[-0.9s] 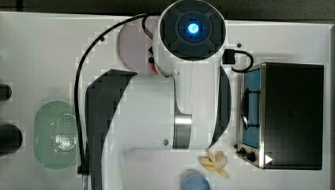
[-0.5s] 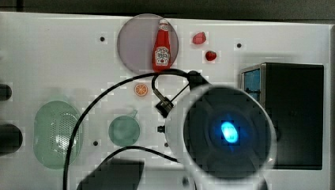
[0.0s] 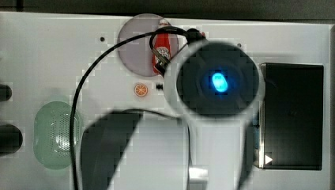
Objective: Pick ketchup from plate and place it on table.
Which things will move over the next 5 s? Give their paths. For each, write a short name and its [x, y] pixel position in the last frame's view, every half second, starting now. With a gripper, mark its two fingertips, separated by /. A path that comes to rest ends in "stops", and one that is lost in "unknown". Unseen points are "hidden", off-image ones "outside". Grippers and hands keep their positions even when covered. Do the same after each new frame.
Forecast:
red ketchup bottle: [162, 48] hidden hidden hidden hidden hidden hidden hidden hidden [189, 43] [195, 75]
gripper: [195, 100]/[168, 73] [178, 89]/[155, 75] [175, 72]/[152, 65] [177, 63]/[155, 59] [173, 59]/[153, 57] [174, 55]/[153, 54] [170, 51]/[156, 50] [169, 54]/[154, 53] [168, 43]/[148, 40] [193, 56]/[171, 51] [202, 104]/[184, 98]

